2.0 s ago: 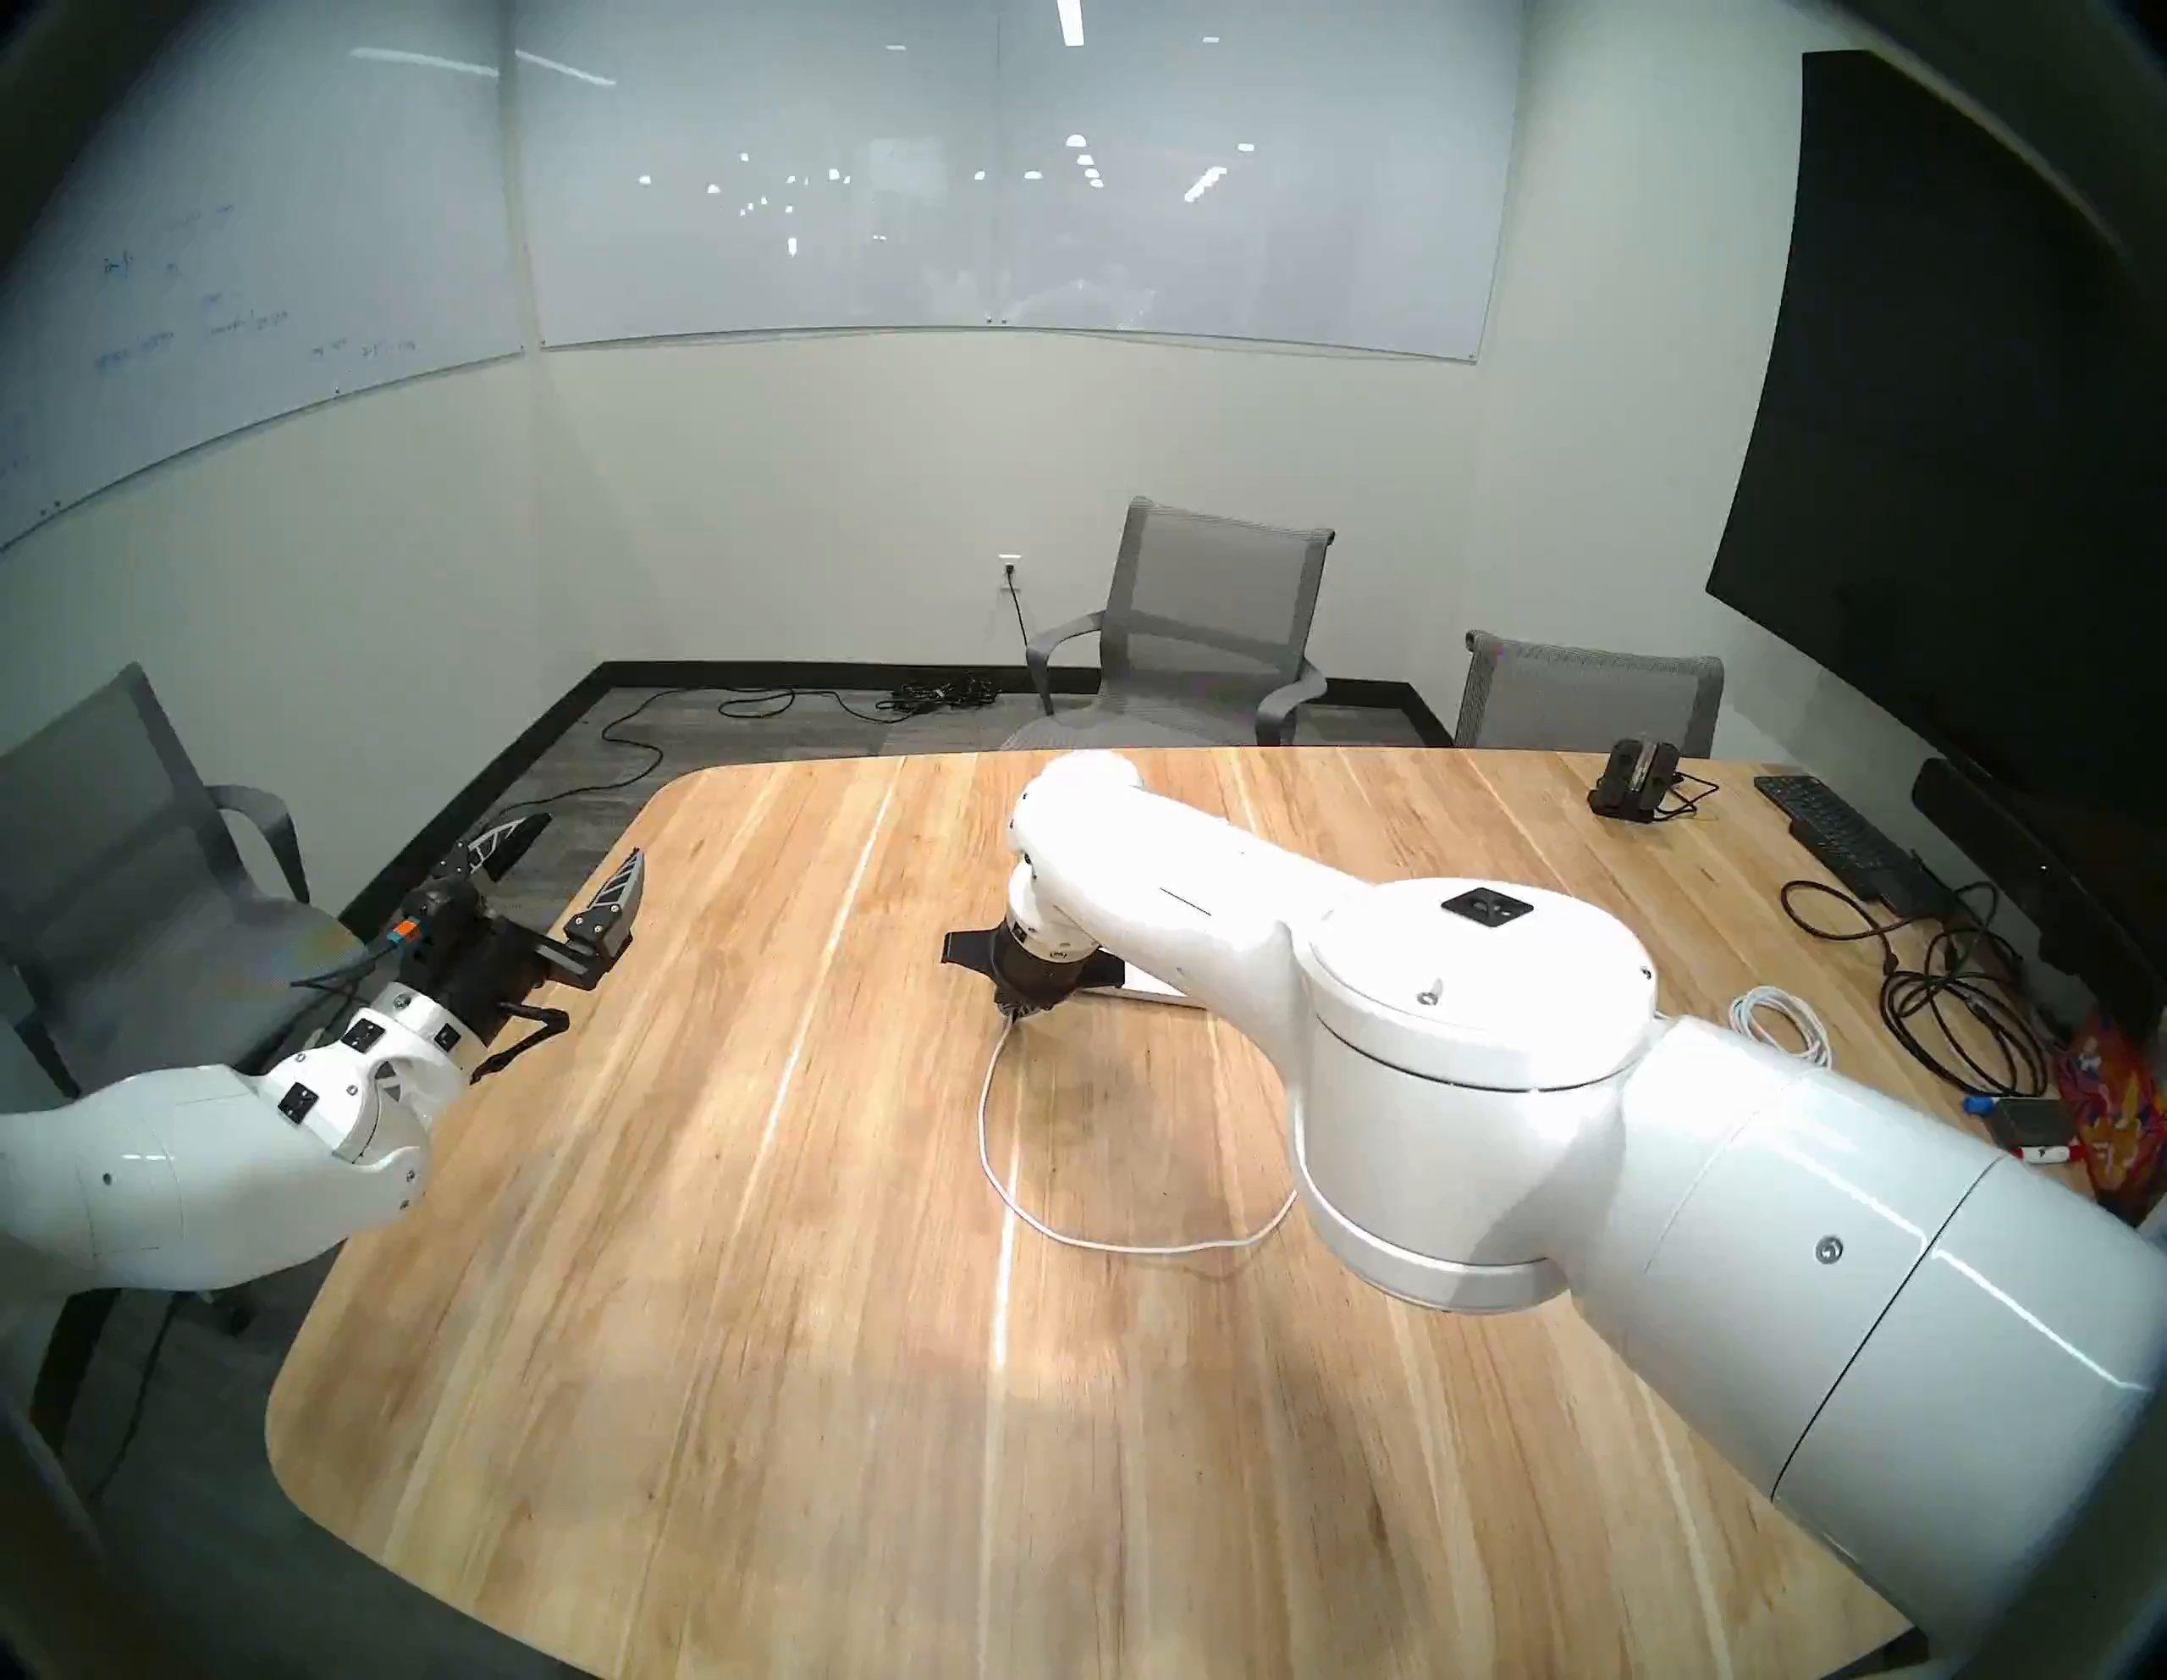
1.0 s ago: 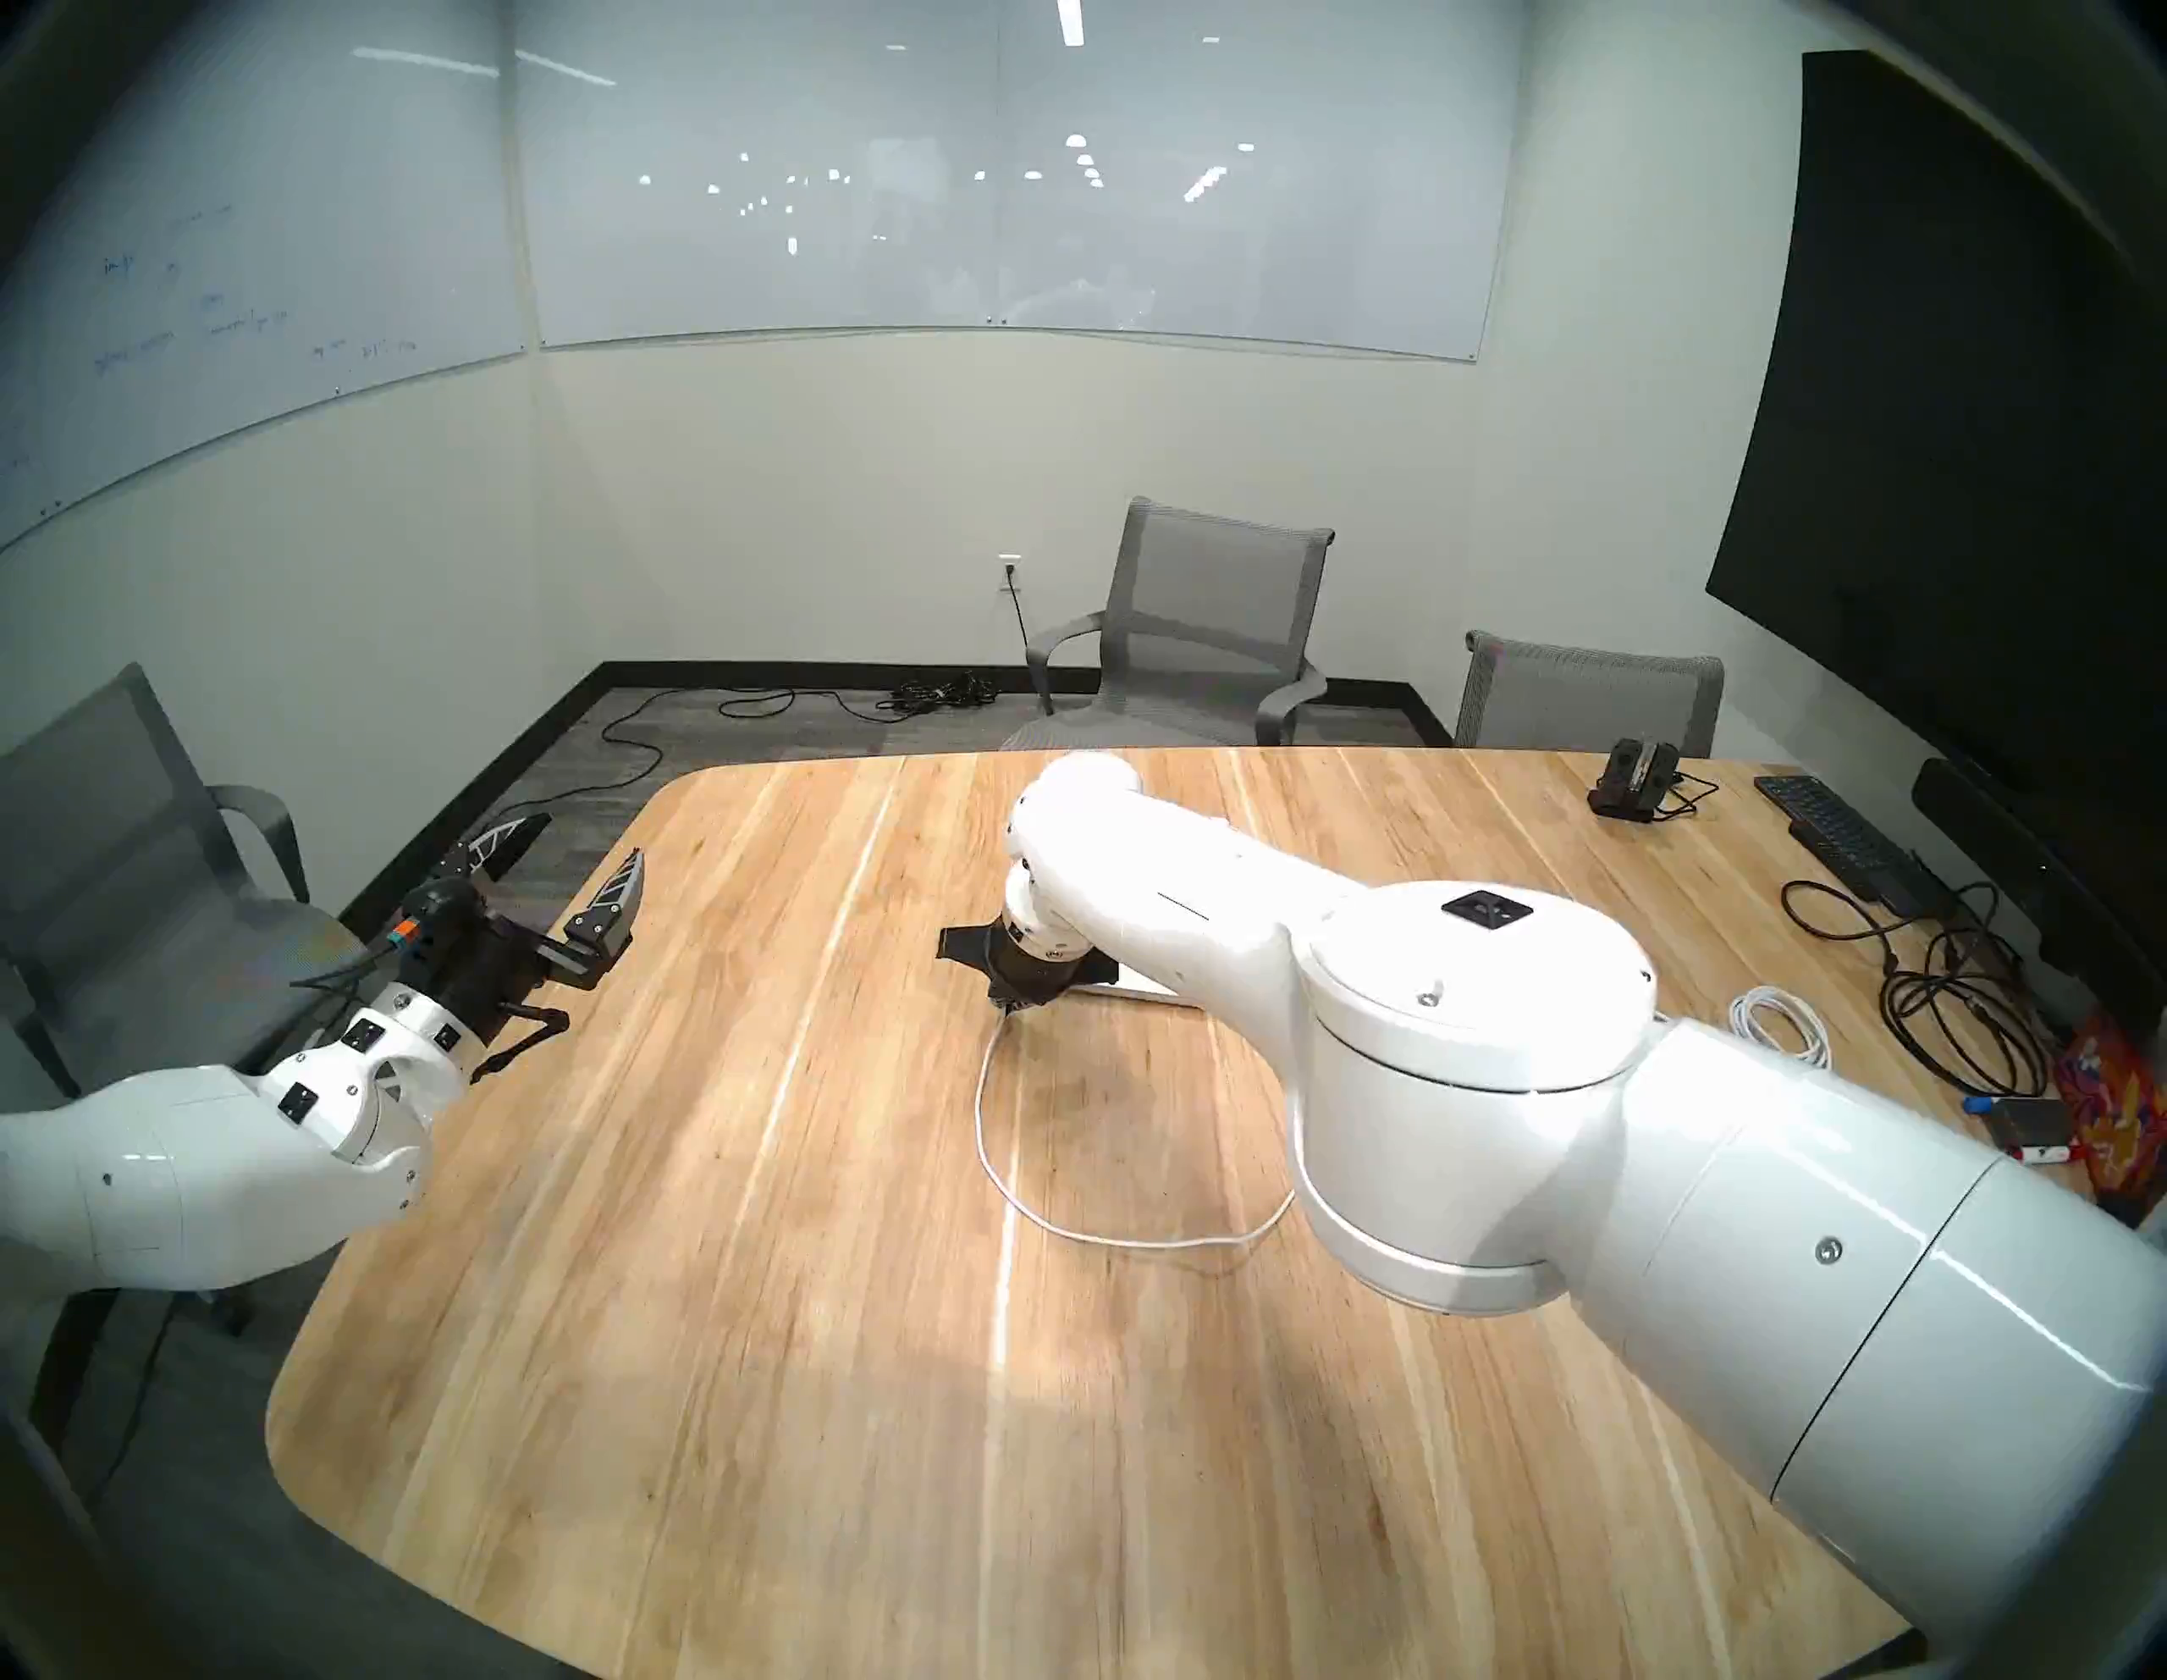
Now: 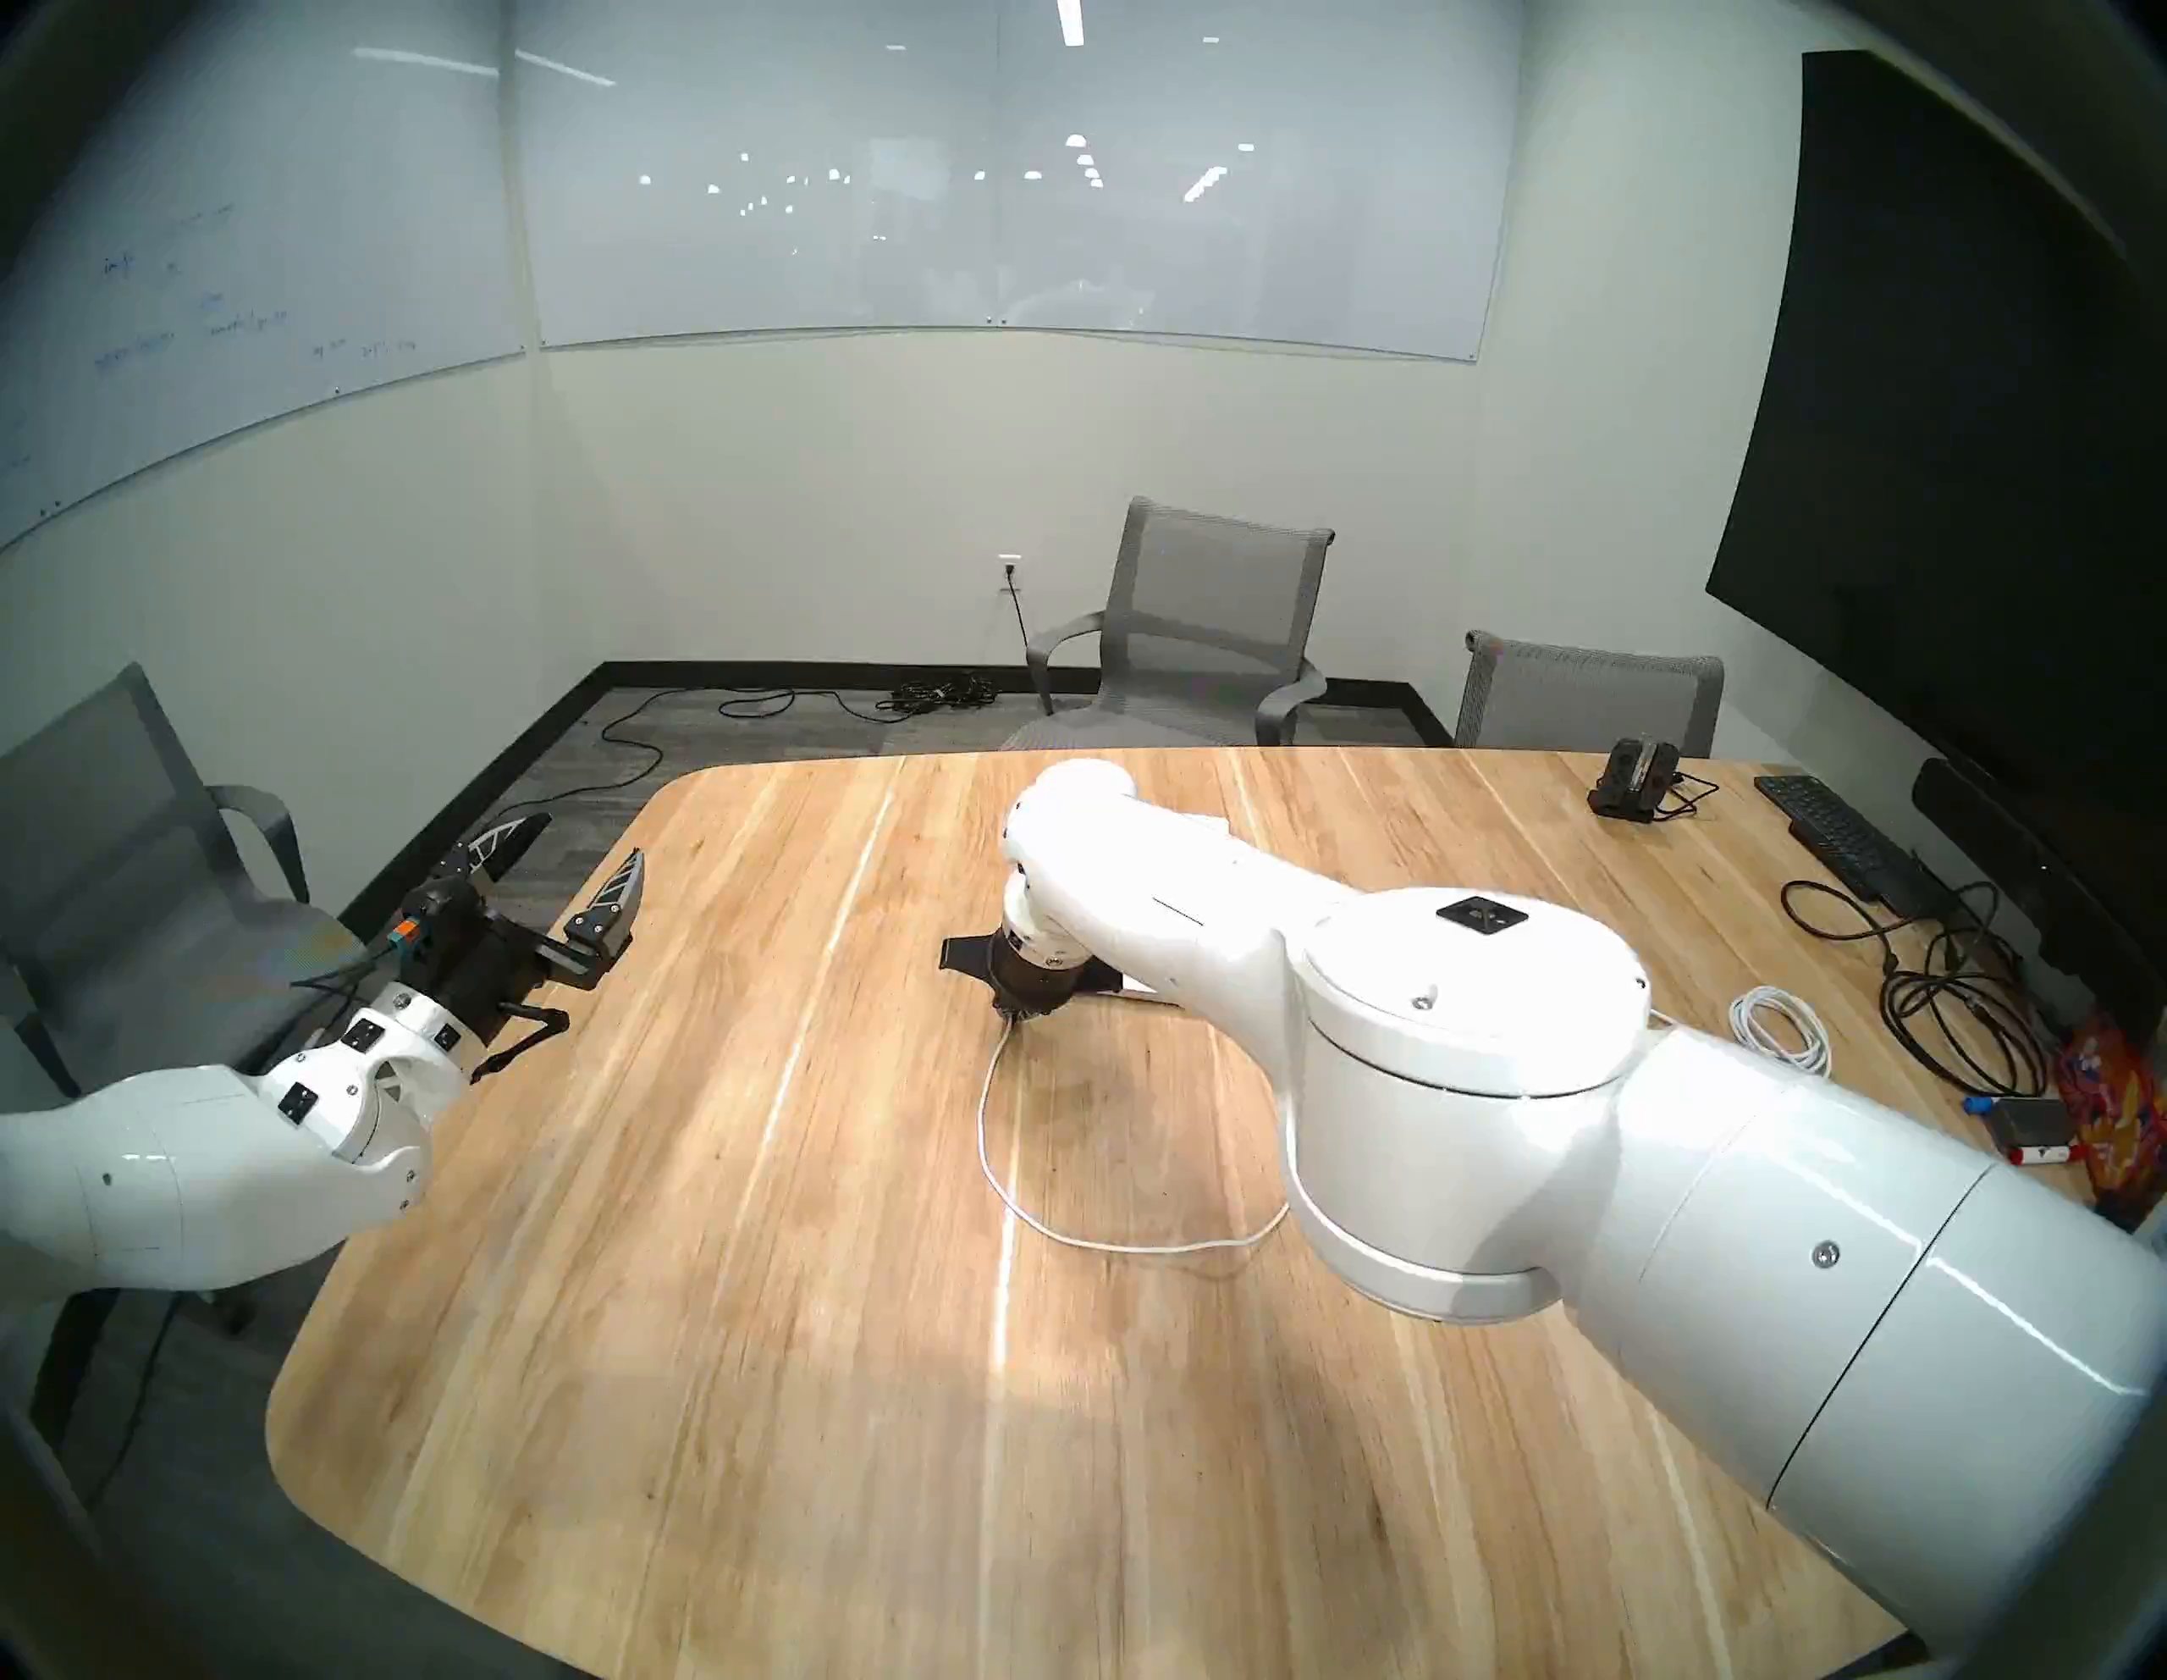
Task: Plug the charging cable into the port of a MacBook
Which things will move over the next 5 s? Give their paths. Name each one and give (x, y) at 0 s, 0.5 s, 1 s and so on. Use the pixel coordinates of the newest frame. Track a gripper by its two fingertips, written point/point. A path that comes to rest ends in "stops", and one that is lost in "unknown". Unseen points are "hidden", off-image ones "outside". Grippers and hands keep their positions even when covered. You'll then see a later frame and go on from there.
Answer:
robot's right gripper: (1008, 1018)/(1005, 1018) (1005, 1019)/(1002, 1019) (1002, 1020)/(999, 1019) (1001, 1020)/(998, 1020) (1001, 1020)/(998, 1020) (1001, 1020)/(998, 1019) (1050, 1019)/(967, 1007) (1024, 1033)/(938, 1025) (1015, 1033)/(928, 1025) (1051, 1028)/(967, 1015) (1067, 1039)/(979, 1038)

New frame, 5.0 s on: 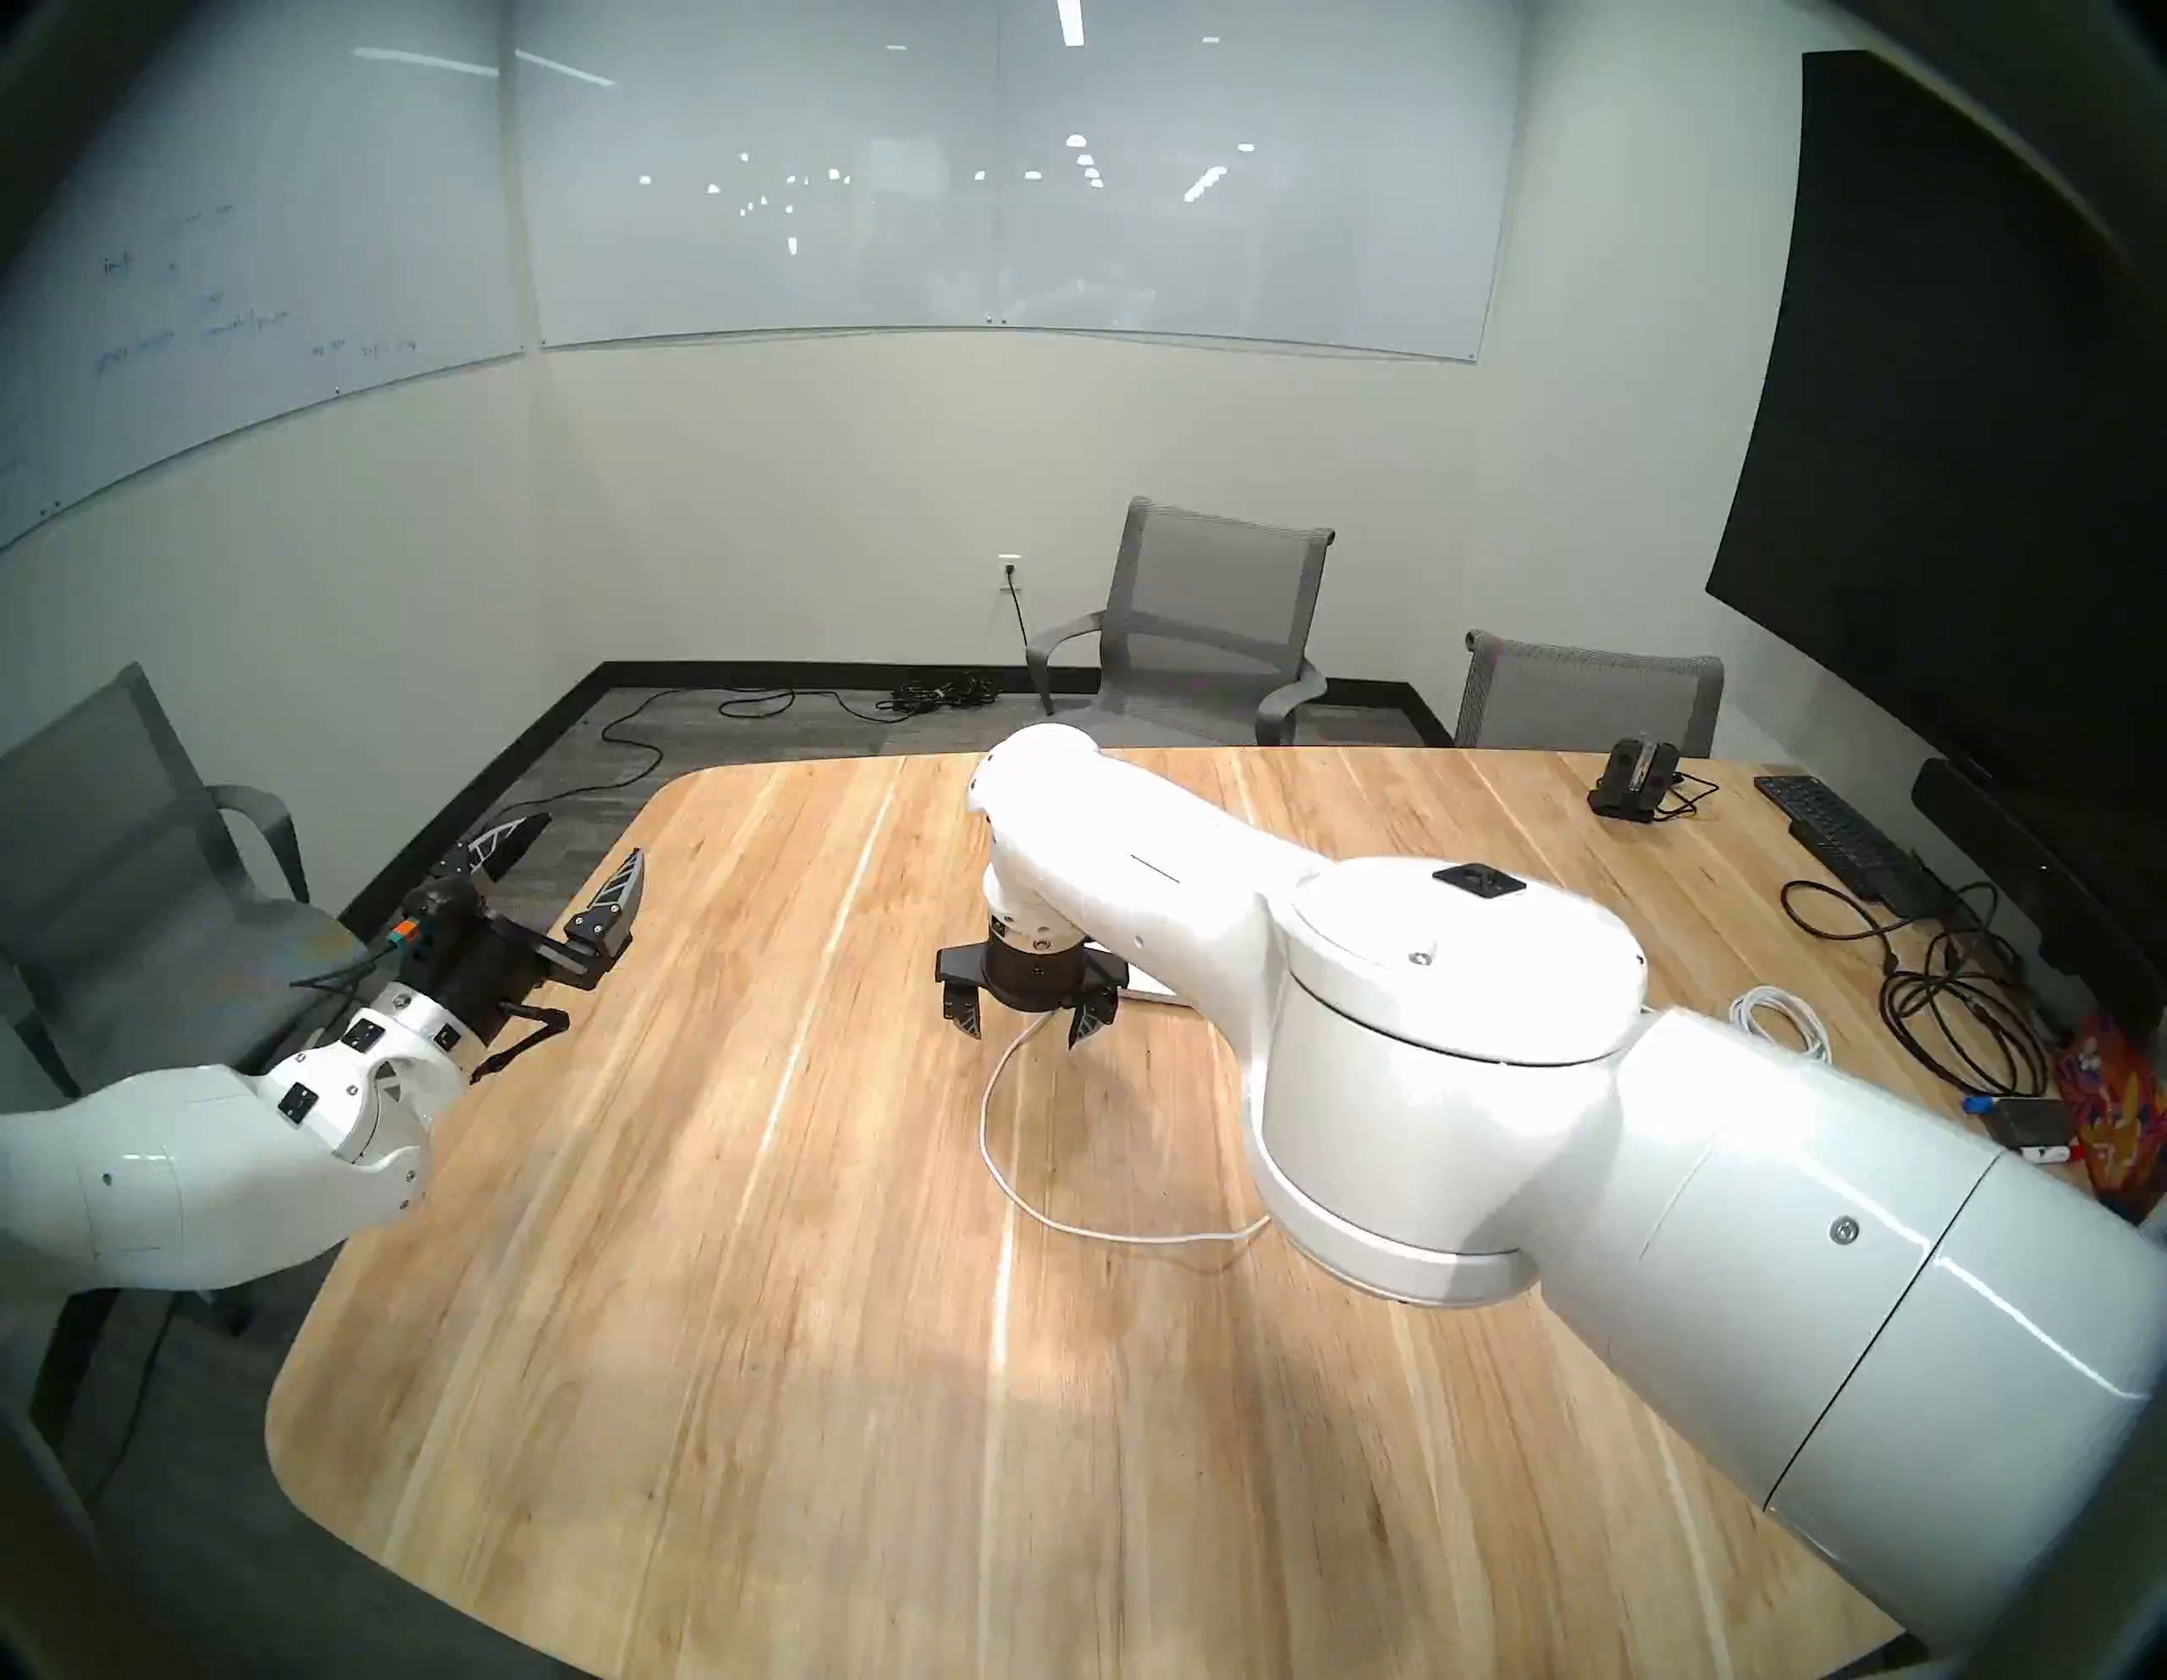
white charging cable: (1138, 1240) (1138, 1240) (1143, 1251) (1144, 1251) (1148, 1262) (1139, 1266) (1125, 1259) (1119, 1268) (1116, 1288) (1115, 1308) (1121, 1328)
robot's right gripper: (1067, 1039)/(979, 1038) (1072, 1056)/(985, 1051) (1068, 1052)/(982, 1041) (1015, 1037)/(1012, 1037) (1013, 1055)/(1009, 1055) (998, 1038)/(995, 1038) (943, 1039)/(939, 1038) (935, 1062)/(932, 1061) (938, 1111)/(934, 1110) (949, 1125)/(945, 1124) (956, 1145)/(953, 1144)

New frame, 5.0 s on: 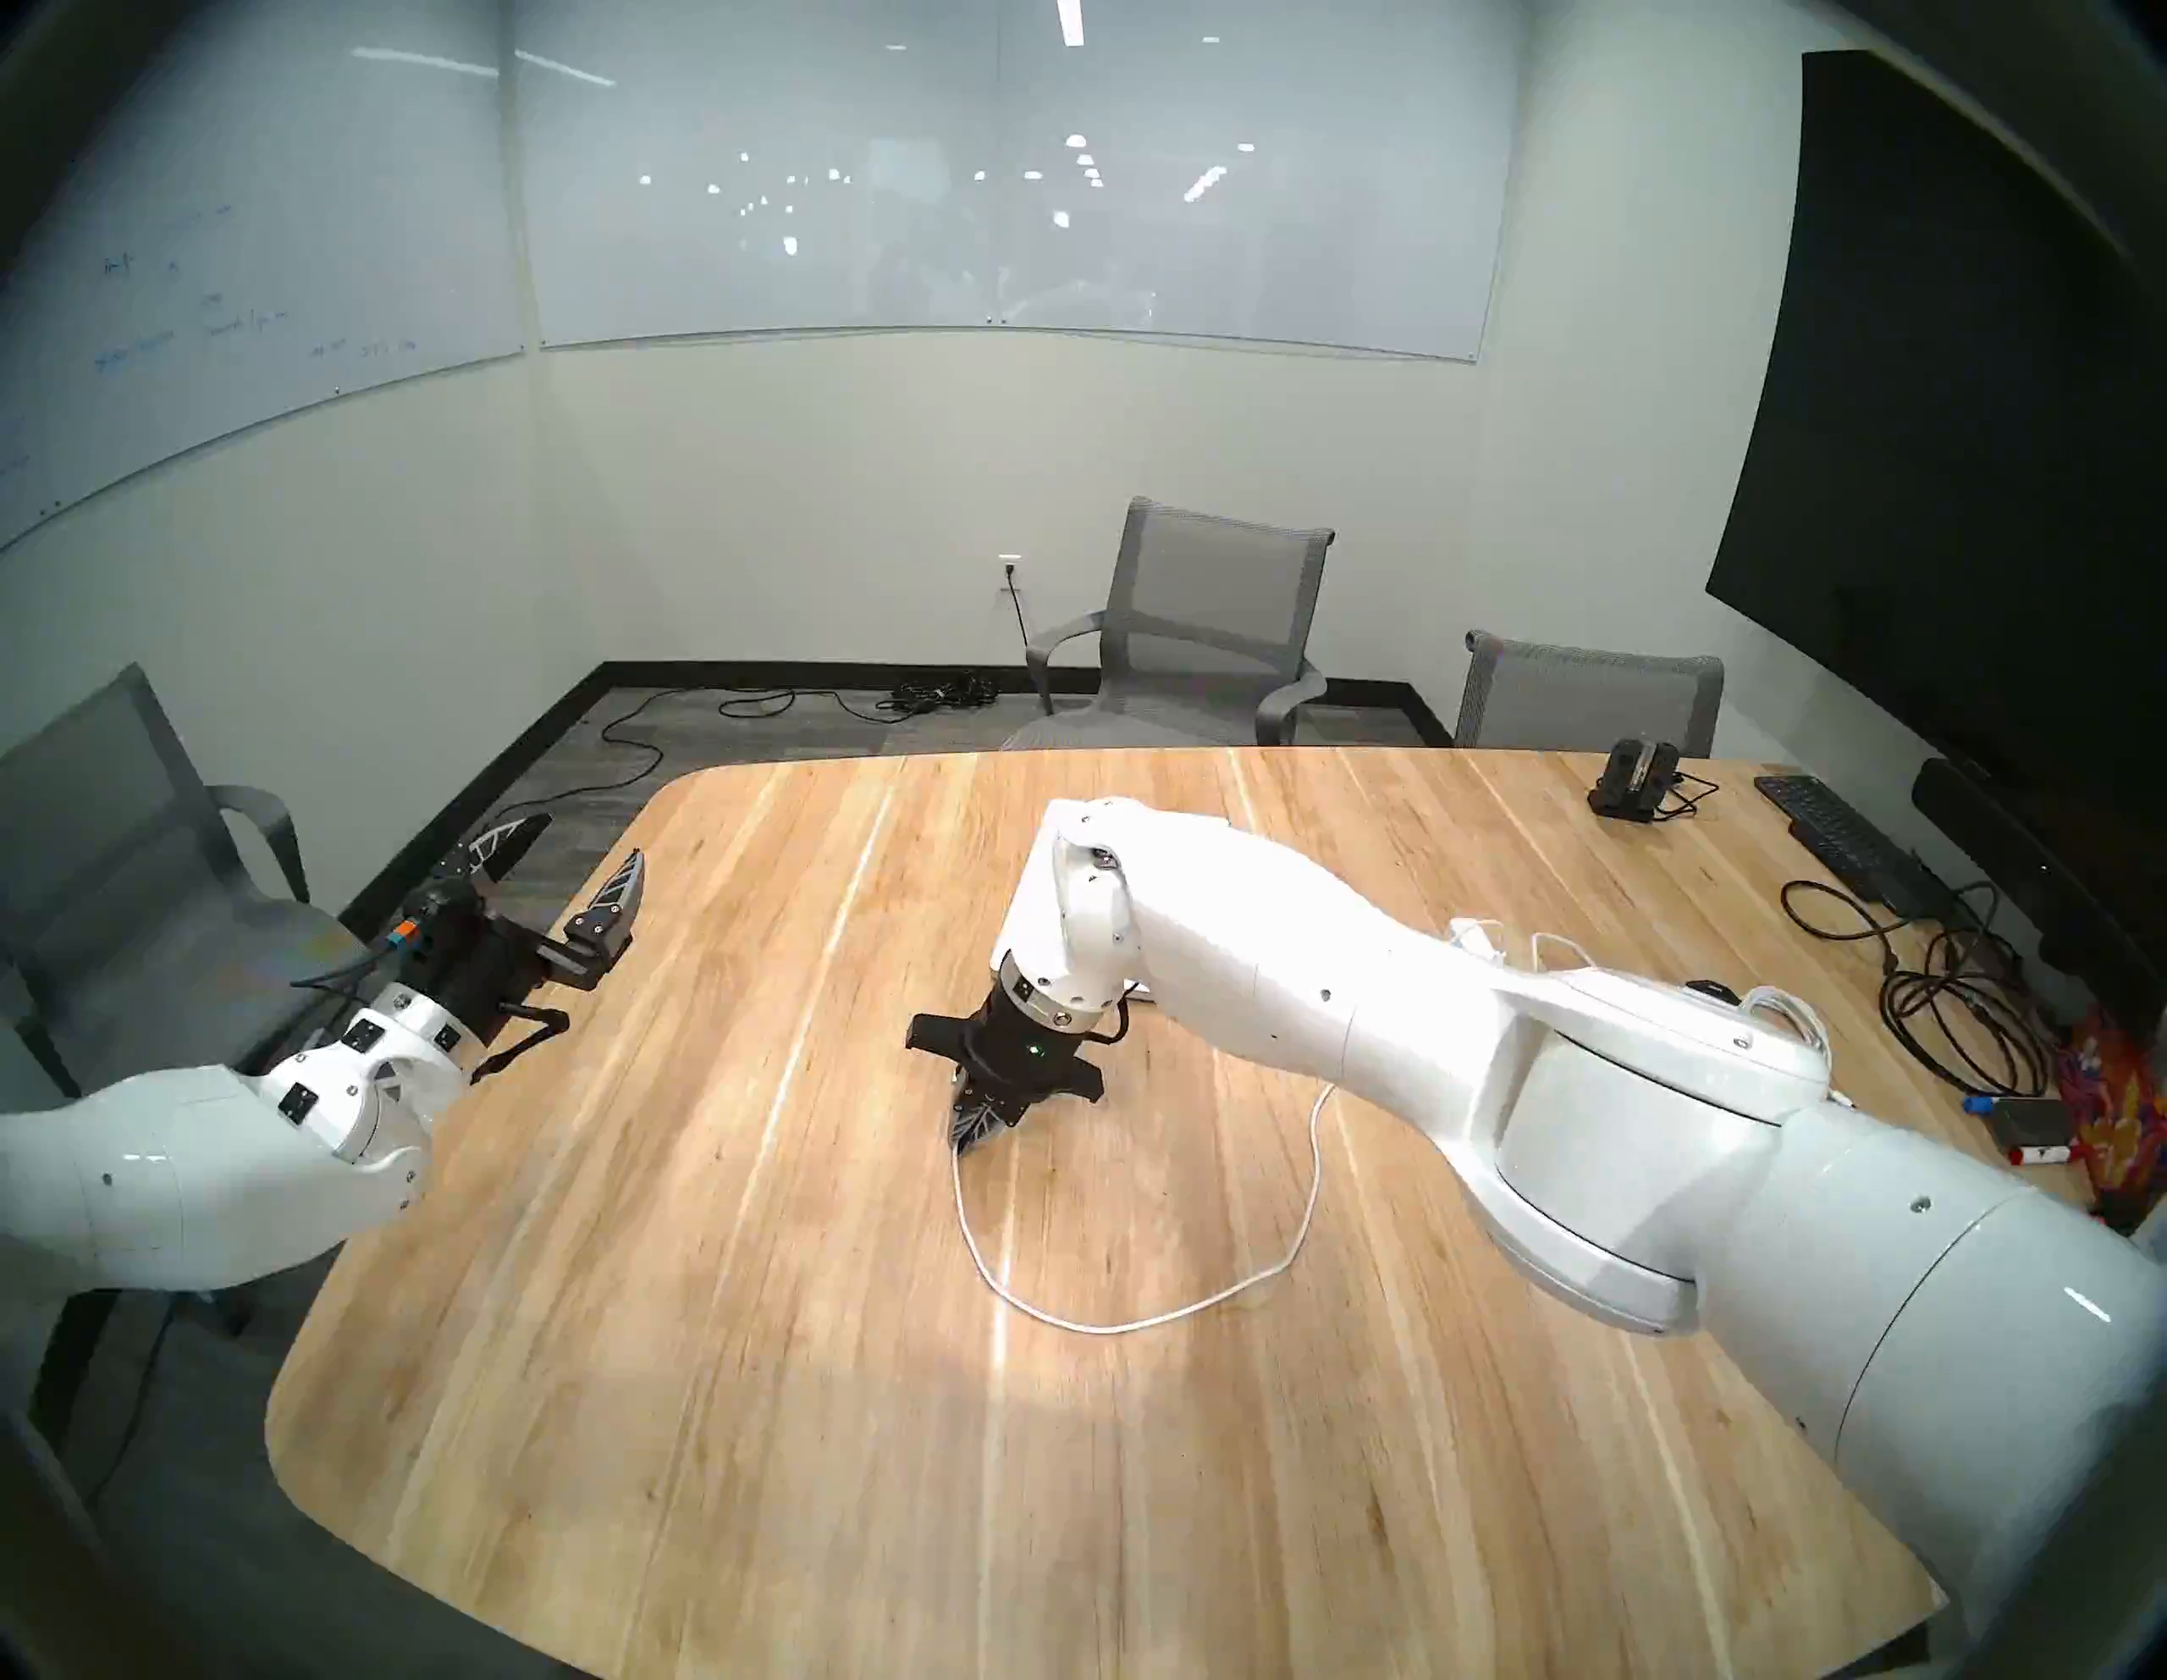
white charging cable: (1121, 1328) (1121, 1307) (1124, 1290) (1121, 1279) (1121, 1274) (1121, 1274) (1130, 1275) stops
robot's right gripper: (956, 1145)/(953, 1144) (961, 1116)/(958, 1115) (971, 1101)/(968, 1100) (965, 1091)/(961, 1090) (967, 1084)/(964, 1082) (966, 1084)/(964, 1082) (987, 1076)/(984, 1075) (1008, 1067)/(1005, 1066) stops

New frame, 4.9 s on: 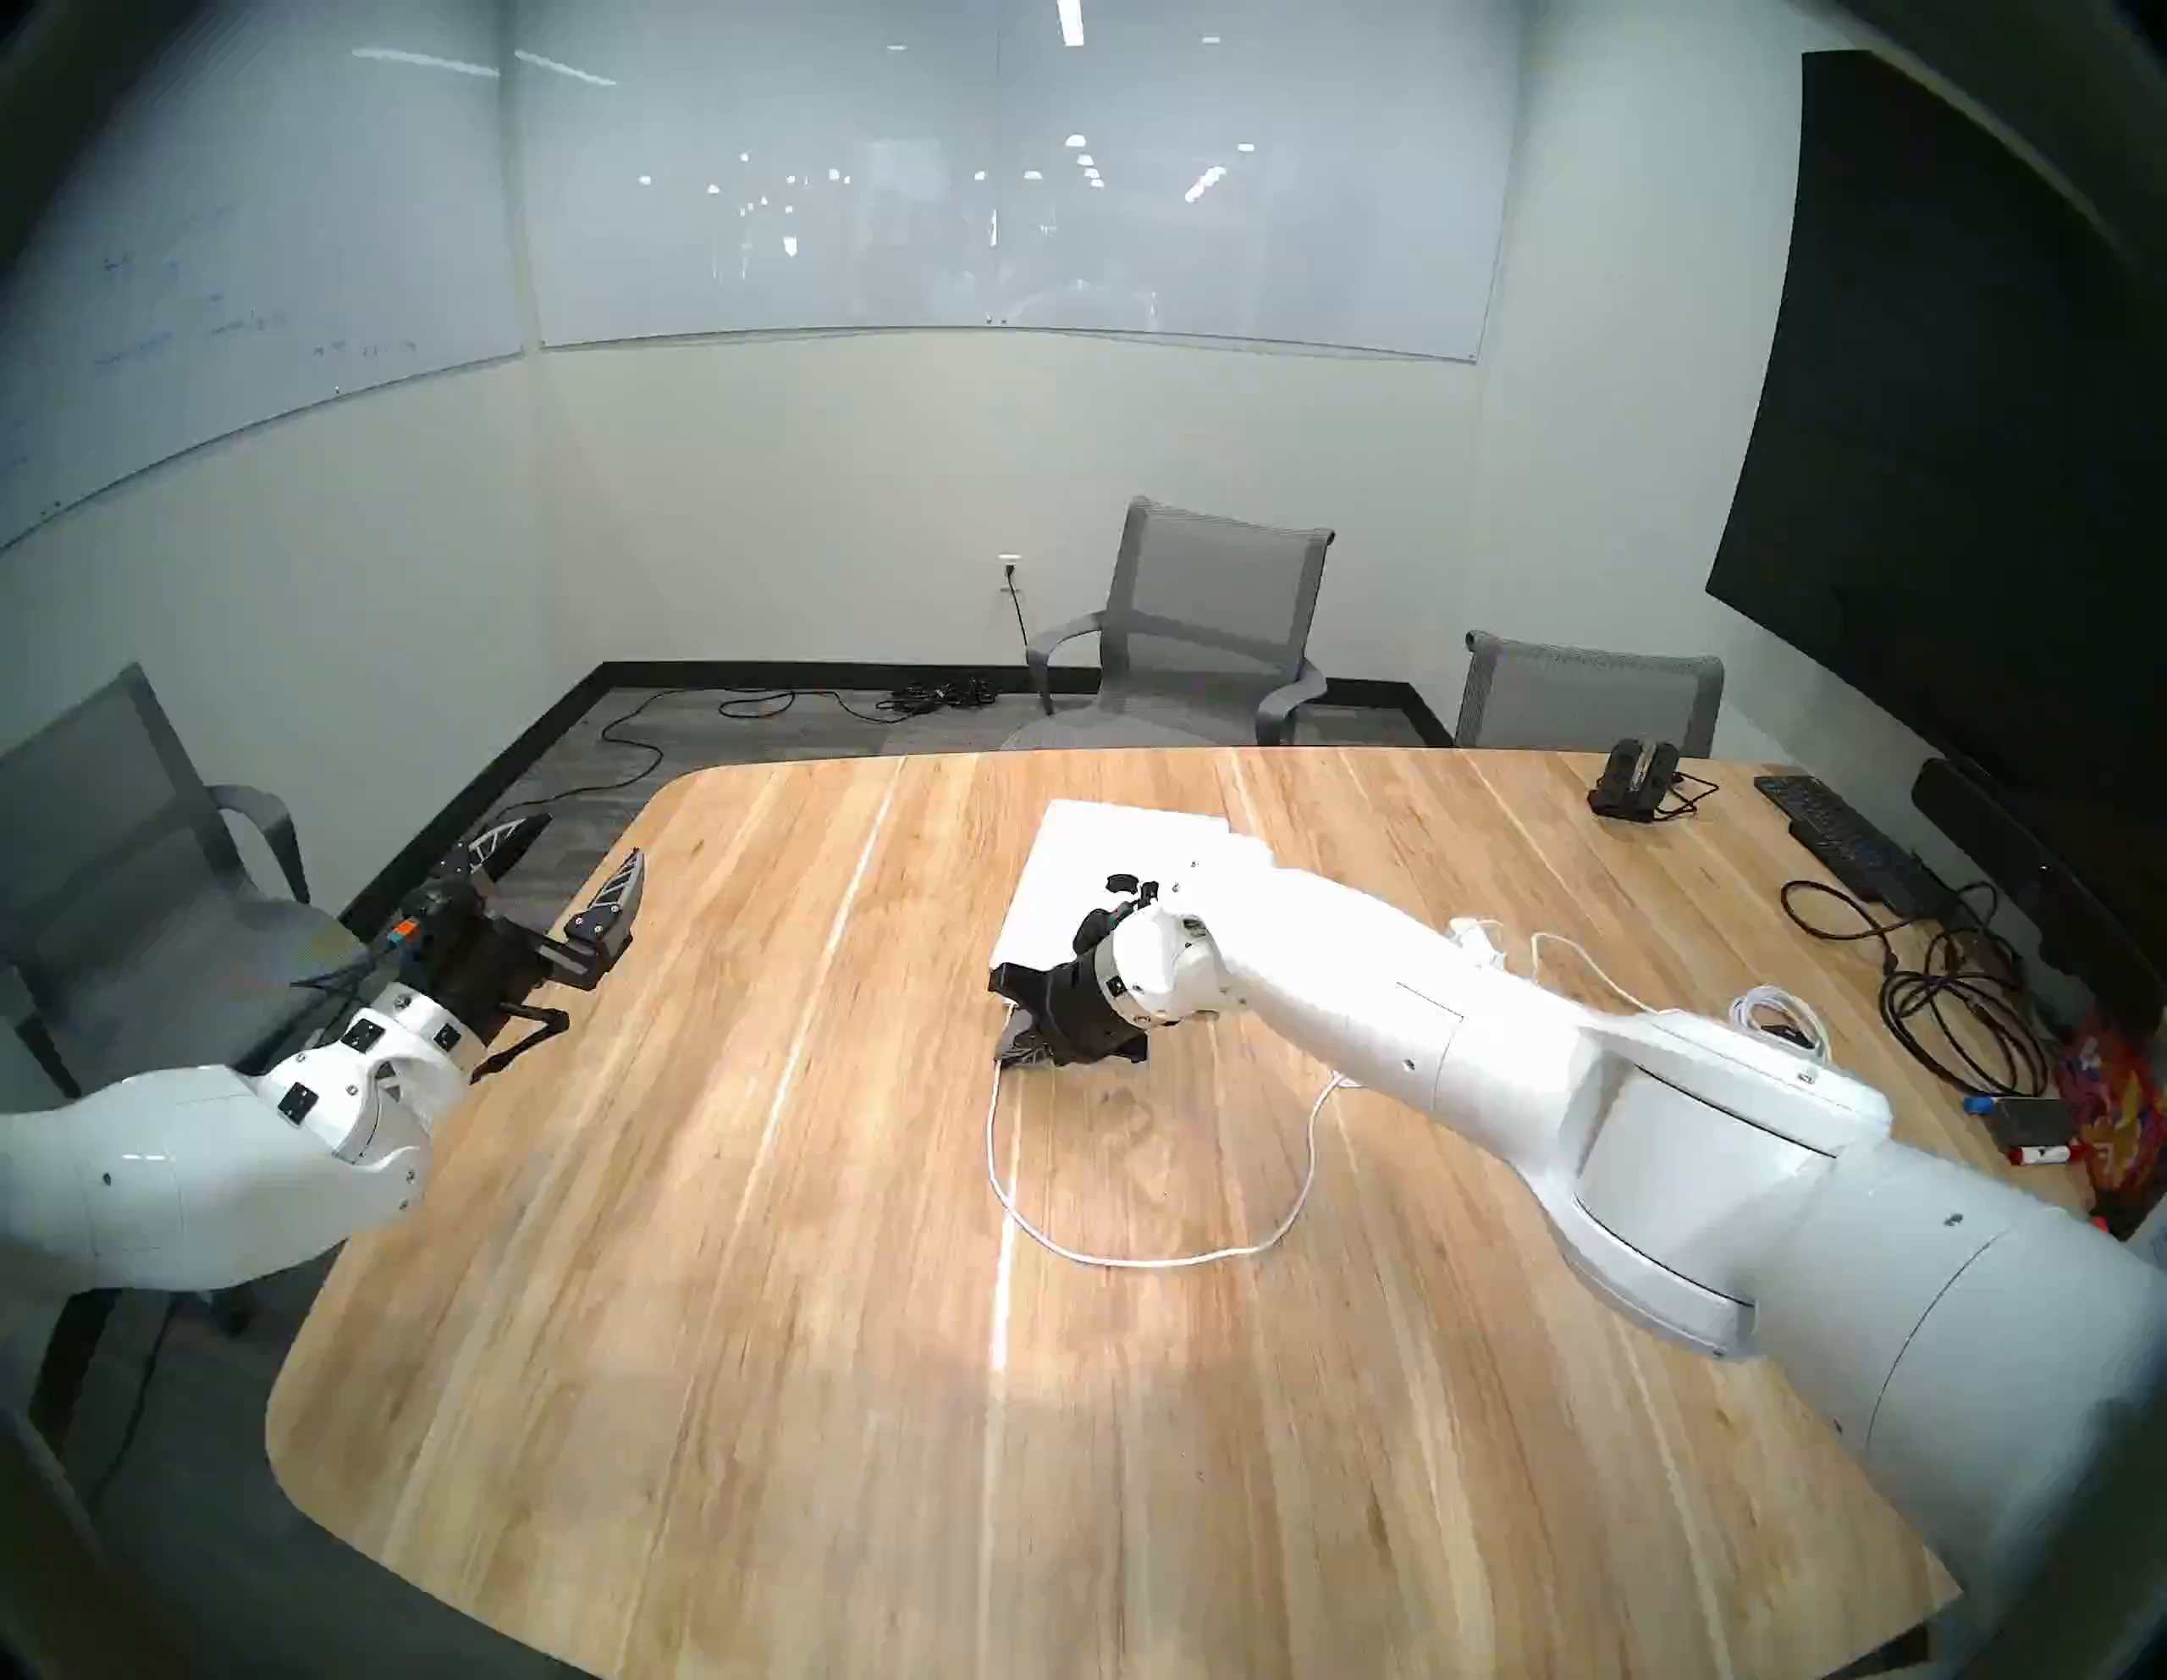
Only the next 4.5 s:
robot's right gripper: (998, 1060)/(995, 1059) (991, 1058)/(988, 1056) (980, 1063)/(977, 1062) (984, 1062)/(981, 1060) (989, 1050)/(986, 1049) (993, 1045)/(990, 1044) (994, 1039)/(992, 1038) (987, 1025)/(985, 1023) (1014, 1042)/(953, 1003) (1046, 1020)/(973, 993)

